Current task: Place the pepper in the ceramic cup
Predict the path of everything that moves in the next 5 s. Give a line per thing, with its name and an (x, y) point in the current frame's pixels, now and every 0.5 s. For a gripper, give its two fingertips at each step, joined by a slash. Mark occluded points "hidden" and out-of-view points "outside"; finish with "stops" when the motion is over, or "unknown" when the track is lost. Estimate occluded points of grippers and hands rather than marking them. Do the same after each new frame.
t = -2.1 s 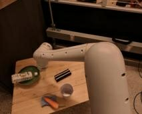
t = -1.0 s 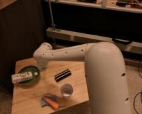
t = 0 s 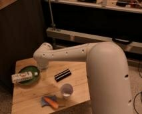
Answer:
robot's right gripper: (42, 78)/(39, 64) (47, 86)/(45, 71) (45, 93)/(43, 76) (44, 100)/(44, 83) (45, 107)/(48, 89) (45, 106)/(48, 89) (45, 106)/(48, 89) (45, 106)/(48, 90) (45, 107)/(47, 90) (46, 102)/(46, 95) (46, 99)/(46, 98)

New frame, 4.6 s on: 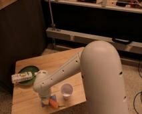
orange pepper: (52, 102) (52, 102) (52, 102) (51, 99) (50, 96) (50, 98) (43, 104) (35, 110) (29, 110) (26, 111) (29, 110)
blue sponge: (49, 101) (48, 101) (48, 101) (46, 99) (46, 97) (46, 96) stops
robot's right gripper: (46, 101)/(46, 96) (46, 98)/(46, 97) (46, 97)/(46, 96) (44, 97)/(44, 94) (44, 99)/(44, 87) (43, 102)/(43, 86) (42, 102)/(42, 86) (42, 102)/(41, 86) (41, 103)/(36, 87) (40, 103)/(32, 88) (39, 98)/(24, 87)

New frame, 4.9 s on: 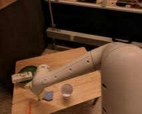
robot's right gripper: (39, 99)/(26, 87) (36, 97)/(19, 89) (35, 99)/(18, 91) (33, 96)/(14, 93) (33, 92)/(13, 95) (35, 95)/(16, 99) (33, 102)/(13, 109) (32, 105)/(12, 113) (33, 107)/(13, 113) (33, 108)/(15, 113) (29, 110)/(21, 112)

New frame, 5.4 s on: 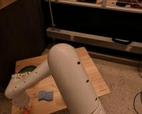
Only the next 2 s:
orange pepper: (26, 112) (29, 110) (38, 100) (47, 90) (53, 83)
robot's right gripper: (25, 110)/(24, 111) (26, 109)/(25, 109) (37, 96)/(35, 96) (47, 82)/(46, 82) (56, 76)/(55, 75)

